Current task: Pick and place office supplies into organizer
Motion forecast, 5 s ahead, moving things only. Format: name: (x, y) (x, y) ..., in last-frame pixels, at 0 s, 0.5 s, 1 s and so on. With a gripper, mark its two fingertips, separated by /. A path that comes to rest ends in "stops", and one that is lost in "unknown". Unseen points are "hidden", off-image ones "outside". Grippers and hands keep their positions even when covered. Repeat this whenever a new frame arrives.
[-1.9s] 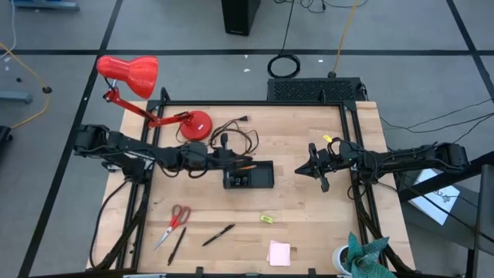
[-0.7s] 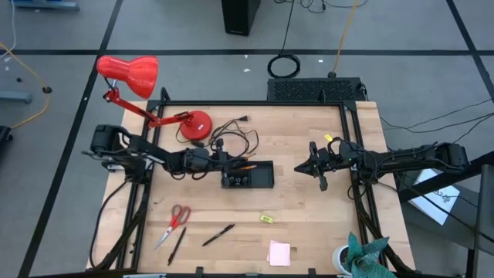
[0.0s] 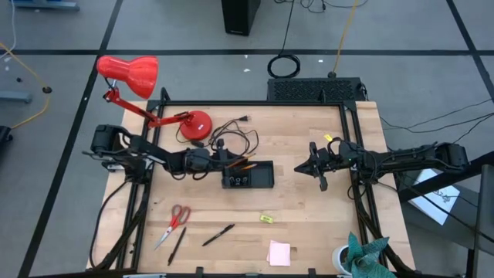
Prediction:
black pen: (218, 235) (218, 235) (218, 235) hidden hidden hidden (215, 226) (213, 205) (229, 158) (234, 159) (235, 161)
robot's left gripper: (245, 158)/(246, 166) (235, 176)/(237, 183) (227, 219)/(229, 227) (227, 223)/(230, 236) (224, 215)/(225, 223) (224, 219)/(224, 220) (236, 216)/(236, 217) (253, 191)/(253, 192) (254, 166)/(254, 167) (244, 160)/(244, 161) (246, 161)/(246, 161)

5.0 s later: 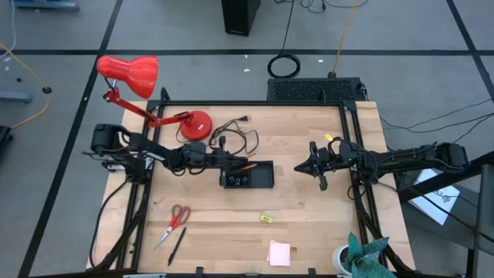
black pen: (177, 246) (177, 246) (177, 246) (177, 246) (177, 246) hidden hidden hidden (190, 248) hidden hidden
robot's left gripper: (246, 161)/(246, 161) (246, 159)/(246, 160) (246, 156)/(247, 162) (247, 153)/(248, 162) (203, 214)/(205, 223) (172, 252)/(176, 260) (171, 253)/(175, 260) (179, 250)/(183, 256) (194, 245)/(196, 250) (203, 237)/(203, 239) (225, 215)/(223, 219)

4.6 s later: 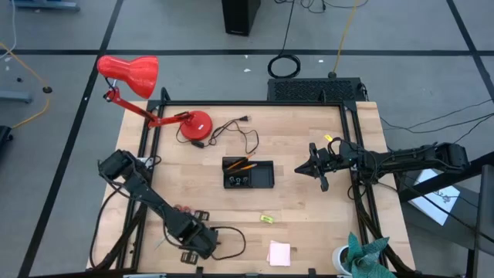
black pen: hidden hidden hidden (219, 238) (231, 222) hidden (222, 217) (222, 216) hidden hidden hidden
robot's left gripper: (206, 235)/(205, 237) (226, 215)/(224, 219) (226, 215)/(222, 217) (243, 219)/(242, 223) (235, 222)/(237, 225) (229, 223)/(231, 227) (221, 199)/(220, 204) (224, 205)/(222, 209) (229, 209)/(226, 213) (229, 214)/(226, 218) (221, 219)/(217, 222)

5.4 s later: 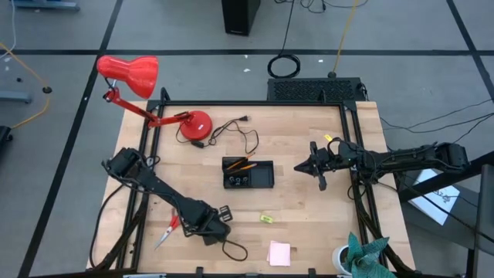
robot's left gripper: (216, 221)/(211, 222) (224, 221)/(220, 223) (229, 223)/(231, 227) (230, 229)/(233, 231) (225, 213)/(232, 215) (212, 213)/(224, 216) (211, 216)/(220, 224) (208, 218)/(211, 226) (204, 215)/(207, 221) (224, 207)/(227, 216) (228, 200)/(230, 210)

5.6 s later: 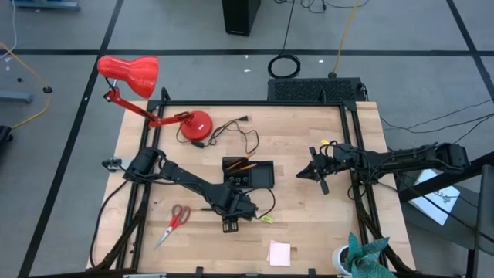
black pen: (218, 210) (222, 211) (239, 215) hidden hidden hidden hidden (235, 162) stops
robot's left gripper: (228, 206)/(229, 216) (230, 207)/(230, 208) (254, 193)/(254, 195) (264, 165)/(264, 167) (261, 158)/(261, 159) (245, 157)/(245, 158) (240, 155)/(241, 157) (238, 157)/(238, 158) (238, 159)/(239, 163) (246, 157)/(248, 167) (236, 209)/(236, 210)

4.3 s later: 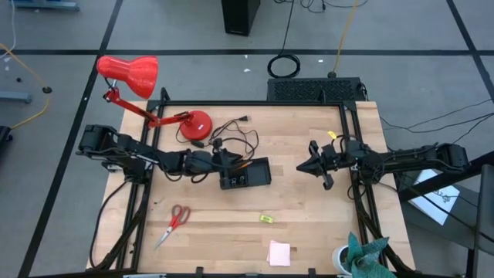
yellow-green eraser: (266, 219) (266, 219) (266, 219) (266, 219) (266, 219) (266, 217) (266, 215) (266, 213) (265, 212) (257, 201) (246, 190)
robot's left gripper: (242, 156)/(243, 165) (237, 188)/(237, 196) (239, 213)/(239, 213) (235, 197)/(235, 198) (232, 200)/(232, 200) (232, 200)/(232, 200) (232, 201)/(232, 201) (232, 207)/(232, 207) stops
robot's right gripper: (297, 168)/(297, 167) (297, 174)/(297, 174) (288, 196)/(288, 196) (276, 217)/(275, 208) (269, 220)/(268, 209) (269, 225)/(268, 214) (269, 216)/(270, 206) (269, 215)/(269, 213) (264, 216)/(264, 213) (257, 201)/(257, 198) (248, 189)/(248, 186)

